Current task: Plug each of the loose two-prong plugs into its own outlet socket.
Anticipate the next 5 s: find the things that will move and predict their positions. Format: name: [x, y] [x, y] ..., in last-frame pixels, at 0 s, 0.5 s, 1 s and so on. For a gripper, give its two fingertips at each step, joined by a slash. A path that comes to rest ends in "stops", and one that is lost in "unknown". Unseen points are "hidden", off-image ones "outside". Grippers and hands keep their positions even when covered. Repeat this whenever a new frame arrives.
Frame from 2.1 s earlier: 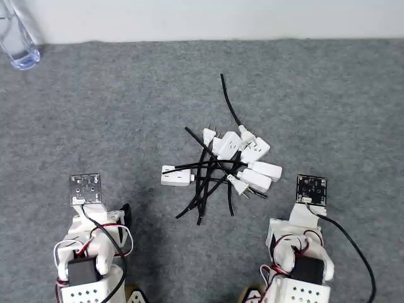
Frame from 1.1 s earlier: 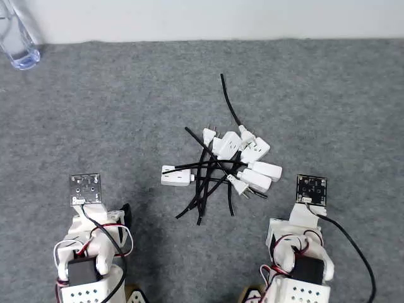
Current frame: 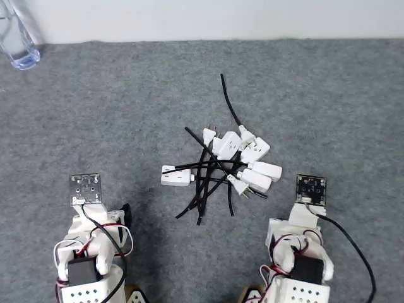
right gripper: [283, 220]/[309, 222] [255, 228]/[279, 224] [227, 236]/[249, 226] [213, 239]/[234, 225] [215, 237]/[237, 224] [215, 237]/[237, 224] [221, 233]/[243, 222] [235, 226]/[259, 218] [253, 219]/[279, 216] stops

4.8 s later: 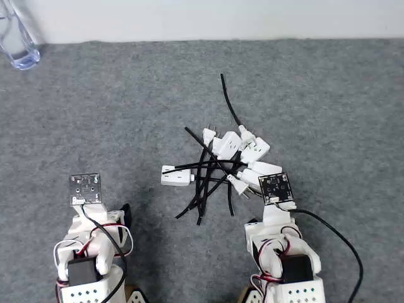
left gripper: [101, 206]/[127, 204] [101, 206]/[127, 204] [101, 206]/[127, 204] [101, 206]/[127, 204] [101, 206]/[127, 204] [101, 206]/[127, 204] [101, 206]/[127, 204] [101, 206]/[127, 204] [101, 206]/[127, 204] [101, 206]/[127, 204] [98, 198]/[124, 196]

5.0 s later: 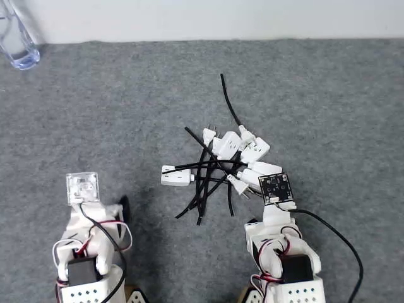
left gripper: [98, 198]/[124, 196] [104, 160]/[132, 160] [112, 168]/[139, 175] [117, 173]/[144, 180] [113, 166]/[139, 171] [139, 172]/[149, 188] [162, 178]/[159, 203] [175, 180]/[172, 205] [178, 166]/[175, 192] [176, 156]/[173, 178] [174, 155]/[171, 173]
right gripper: [254, 219]/[279, 216] [257, 209]/[283, 207] [267, 168]/[296, 170] [262, 159]/[293, 161] [262, 167]/[291, 169] [264, 169]/[293, 170] [269, 169]/[298, 171] [288, 163]/[320, 168] [292, 162]/[324, 167] stops

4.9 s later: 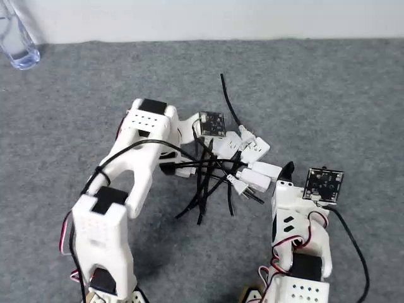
white outlet socket with black cord: [193, 172] [193, 166] [183, 162] [124, 150] [22, 165] [11, 203] [25, 201] stops
left gripper: [174, 156]/[171, 173] [174, 154]/[171, 171] [162, 151]/[160, 169] [99, 145]/[102, 164] outside outside [4, 212]/[21, 224] [30, 188]/[54, 202] [138, 155]/[162, 167] [207, 138]/[230, 149] [215, 142]/[237, 154]
right gripper: [292, 162]/[324, 167] [292, 162]/[324, 167] [292, 162]/[324, 167] [292, 162]/[324, 167] [289, 161]/[321, 166] [285, 160]/[318, 165] [285, 160]/[317, 164] [287, 160]/[319, 164] [312, 161]/[344, 171] [329, 161]/[360, 177] [333, 162]/[362, 179]

